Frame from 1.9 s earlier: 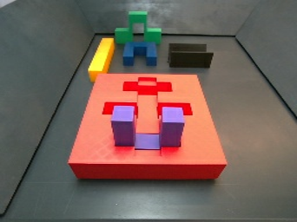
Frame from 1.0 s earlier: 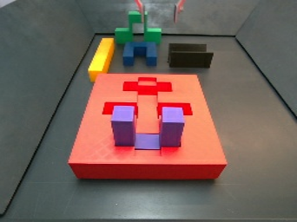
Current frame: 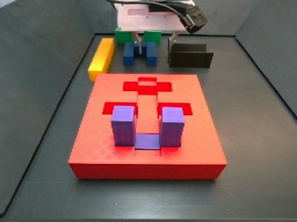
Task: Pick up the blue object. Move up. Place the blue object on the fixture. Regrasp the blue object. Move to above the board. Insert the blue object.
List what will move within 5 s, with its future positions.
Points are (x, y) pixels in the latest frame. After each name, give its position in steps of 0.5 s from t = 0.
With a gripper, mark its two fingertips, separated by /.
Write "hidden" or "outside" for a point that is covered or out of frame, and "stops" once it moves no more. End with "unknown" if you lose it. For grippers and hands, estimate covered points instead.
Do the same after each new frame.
blue U-shaped block: (140, 53) (140, 53) (140, 53) (140, 53) (140, 54) (139, 55) (139, 55) (148, 45) (157, 33) (171, 29) (186, 31)
gripper: (168, 51)/(141, 52) (163, 53)/(135, 53) (169, 55)/(142, 55) (161, 58)/(144, 58) (156, 59)/(144, 59) (156, 61)/(144, 61) (157, 60)/(144, 60) (157, 45)/(144, 45) (173, 35)/(160, 36) (191, 26)/(177, 28) (208, 26)/(194, 28)

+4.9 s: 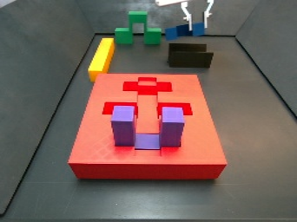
blue U-shaped block: (185, 31) (191, 32) (197, 32) (203, 33) (203, 33) (202, 35) (198, 42) (198, 43) (197, 46) stops
gripper: (205, 26)/(190, 29) (219, 26)/(204, 28) (223, 34)/(210, 36) (226, 28)/(212, 31) (227, 28)/(212, 30) (225, 26)/(211, 27) (223, 36)/(209, 36) (220, 38)/(207, 38) (229, 38)/(199, 39) (229, 39)/(199, 39) (239, 34)/(207, 32)

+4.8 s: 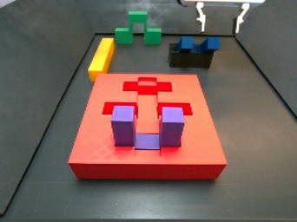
gripper: (235, 32)/(204, 32) (243, 38)/(209, 36) (250, 43)/(213, 40) (255, 39)/(217, 36) (252, 24)/(216, 23) (243, 19)/(210, 21) (237, 22)/(204, 26) (233, 26)/(200, 33) (233, 32)/(200, 38) (232, 41)/(201, 44) (229, 46)/(199, 47)

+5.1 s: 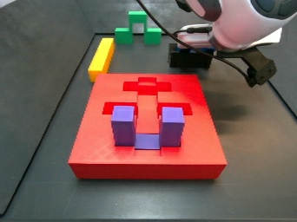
blue U-shaped block: (197, 48) (198, 48) (198, 48) (198, 45) (202, 21) hidden hidden hidden hidden hidden (146, 6)
gripper: (228, 46)/(198, 47) (220, 46)/(206, 46) (219, 46)/(205, 46) (217, 44)/(204, 43) (221, 33)/(207, 34) outside outside outside outside outside outside

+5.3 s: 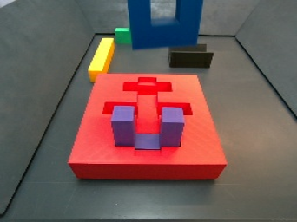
blue U-shaped block: (165, 14) (153, 44) (151, 51) (149, 58) (145, 62) (147, 64) (149, 65) (145, 64) (150, 65) (149, 65) (148, 70)
gripper: outside (185, 31)/(162, 33) (177, 59)/(157, 58) (181, 55)/(162, 55) (173, 53)/(154, 54) (179, 55)/(159, 57) (177, 57)/(157, 59) (172, 55)/(153, 57) (178, 56)/(158, 58) (177, 57)/(158, 58) (172, 54)/(152, 55)

